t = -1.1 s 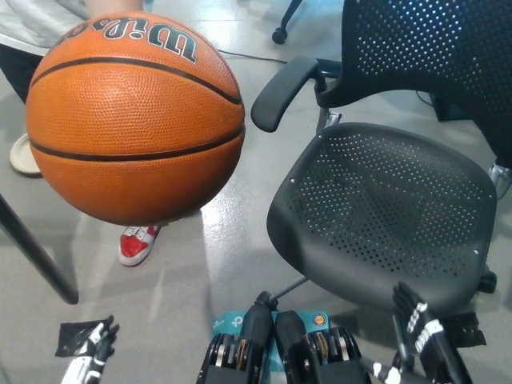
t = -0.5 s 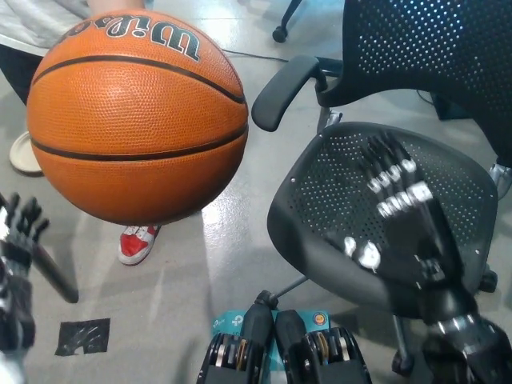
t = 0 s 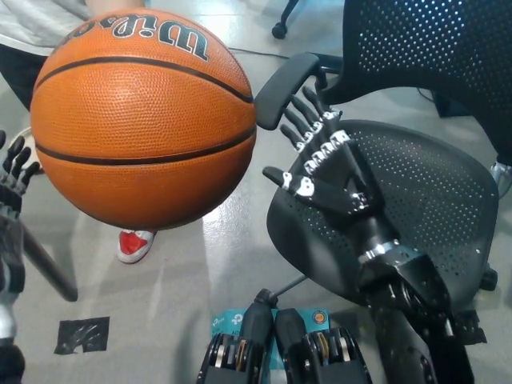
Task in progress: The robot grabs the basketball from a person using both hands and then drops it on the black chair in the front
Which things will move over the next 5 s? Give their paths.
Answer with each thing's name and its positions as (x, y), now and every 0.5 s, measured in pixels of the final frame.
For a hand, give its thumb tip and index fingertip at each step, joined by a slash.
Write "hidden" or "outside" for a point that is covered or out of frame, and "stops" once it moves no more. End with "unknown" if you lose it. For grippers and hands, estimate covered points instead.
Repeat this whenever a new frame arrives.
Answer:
orange basketball: (143, 119) (147, 121) (150, 124) (144, 118) (140, 111) (151, 114) (181, 91) (255, 33) (327, 45) (383, 108) (386, 145)
left robot hand: (0, 210)/(37, 166) (0, 195)/(42, 151) (8, 188)/(44, 144) (11, 185)/(41, 141) (17, 151)/(36, 121) (41, 129)/(53, 103) (72, 98)/(84, 73) (136, 31)/(146, 22) (224, 26)/(229, 27) (312, 69)/(312, 73) (331, 99)/(328, 105)
right robot hand: (264, 170)/(282, 126) (272, 142)/(268, 100) (271, 130)/(263, 88) (257, 117)/(253, 81) (243, 111)/(249, 69) (238, 117)/(253, 68) (267, 98)/(285, 47) (347, 39)/(372, 13) (414, 41)/(435, 34) (457, 94)/(466, 91) (456, 128)/(463, 130)
human hand: outside outside outside outside outside outside outside (121, 126)/(126, 143) (114, 116)/(123, 134) (103, 101)/(119, 118) (102, 91)/(120, 106)

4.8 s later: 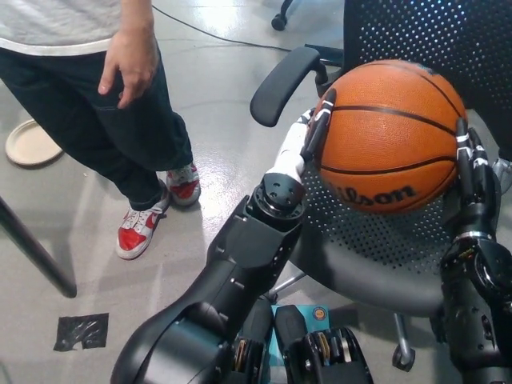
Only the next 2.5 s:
orange basketball: (390, 137) (382, 158) (394, 182) (428, 156) (398, 142) (395, 138)
left robot hand: (332, 90)/(330, 96) (329, 113)/(326, 118) (339, 42)/(330, 50) (355, 16)/(341, 27) (349, 86)/(344, 72) (204, 204)/(213, 174)
right robot hand: (461, 119)/(467, 120) (450, 140)/(458, 146) outside outside outside (392, 275)/(440, 216)
human hand: (102, 92)/(120, 107) (102, 89)/(121, 103) (102, 82)/(122, 97) (104, 78)/(122, 93) (98, 54)/(116, 81) (98, 65)/(116, 86)

